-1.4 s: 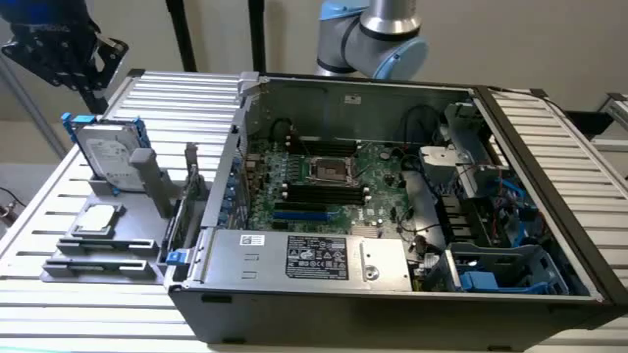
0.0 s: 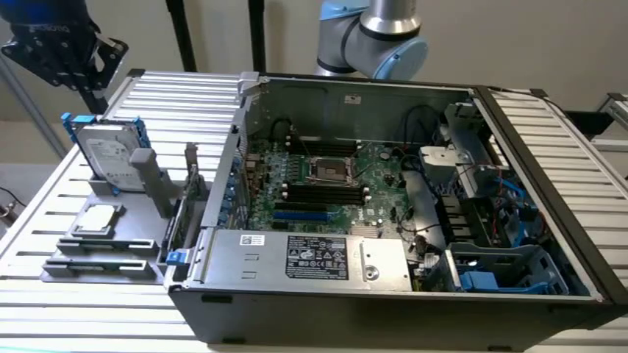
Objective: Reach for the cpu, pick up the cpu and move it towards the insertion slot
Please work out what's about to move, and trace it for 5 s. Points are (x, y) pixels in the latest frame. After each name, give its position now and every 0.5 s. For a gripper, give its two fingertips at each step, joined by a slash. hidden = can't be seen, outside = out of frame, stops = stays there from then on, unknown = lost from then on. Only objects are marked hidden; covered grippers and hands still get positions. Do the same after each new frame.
black two-finger gripper: (96, 112)/(103, 111) (81, 115)/(88, 113) (66, 118)/(74, 116) (55, 120)/(65, 118) (48, 123)/(60, 121) (41, 126)/(56, 124) (33, 128)/(51, 127) (27, 129)/(56, 129) (21, 130)/(60, 130) (14, 131)/(65, 132) (14, 136)/(69, 137)

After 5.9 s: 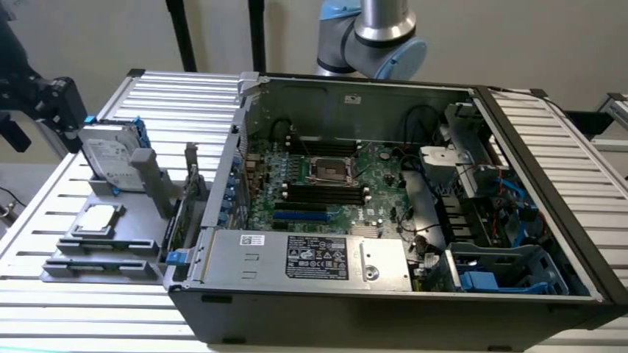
black two-finger gripper: (23, 150)/(76, 151) (26, 155)/(79, 156) (30, 160)/(82, 161) (34, 165)/(85, 166) (38, 170)/(88, 171) (43, 174)/(92, 175) (47, 178)/(95, 179) (51, 182)/(97, 183) (53, 186)/(99, 187) (56, 190)/(101, 191) (58, 194)/(103, 195)

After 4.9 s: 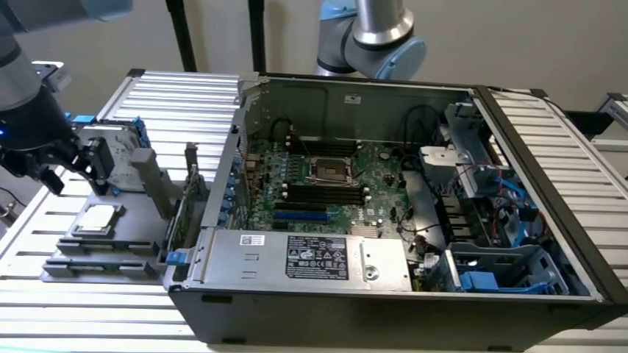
black two-finger gripper: (58, 193)/(103, 194) (61, 197)/(105, 198) (63, 200)/(107, 201) (65, 203)/(108, 204) (68, 207)/(111, 208) (71, 210)/(113, 211) (74, 214)/(115, 215) (75, 216)/(116, 217) stops

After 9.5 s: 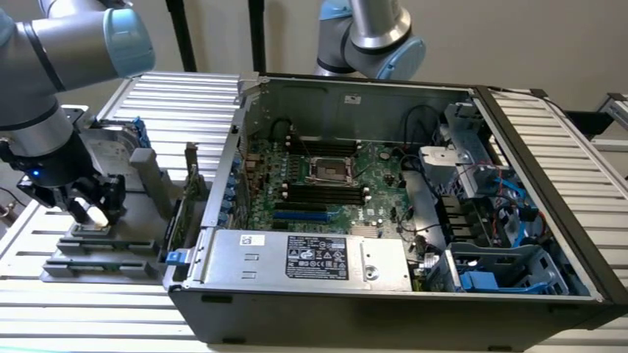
square silver CPU: (97, 218) (96, 216) (92, 211) (85, 204) (78, 195) (73, 186) (74, 177) (76, 168) (81, 159) (92, 149) (103, 138)
black two-finger gripper: (82, 222)/(114, 223) (81, 220)/(112, 221) (77, 215)/(109, 216) (71, 208)/(103, 209) (63, 199)/(97, 200) (57, 190)/(93, 191) (57, 181)/(95, 182) (58, 172)/(97, 173) (62, 162)/(103, 163) (72, 152)/(115, 153) (82, 141)/(127, 142)

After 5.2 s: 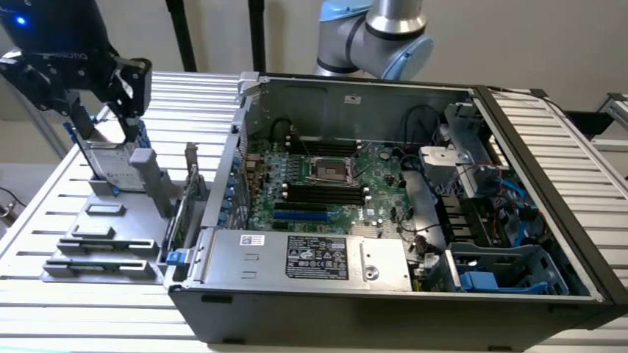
square silver CPU: (107, 134) (125, 127) (143, 123) (162, 120) (182, 118) (201, 118) (221, 118) (240, 118) (259, 119) (278, 119) (293, 120)
black two-finger gripper: (86, 137)/(132, 138) (103, 131)/(148, 133) (121, 126)/(166, 128) (139, 123)/(185, 126) (159, 121)/(203, 124) (179, 121)/(223, 124) (198, 122)/(242, 125) (218, 122)/(261, 125) (237, 123)/(281, 126) (257, 123)/(300, 126) (273, 124)/(315, 126)

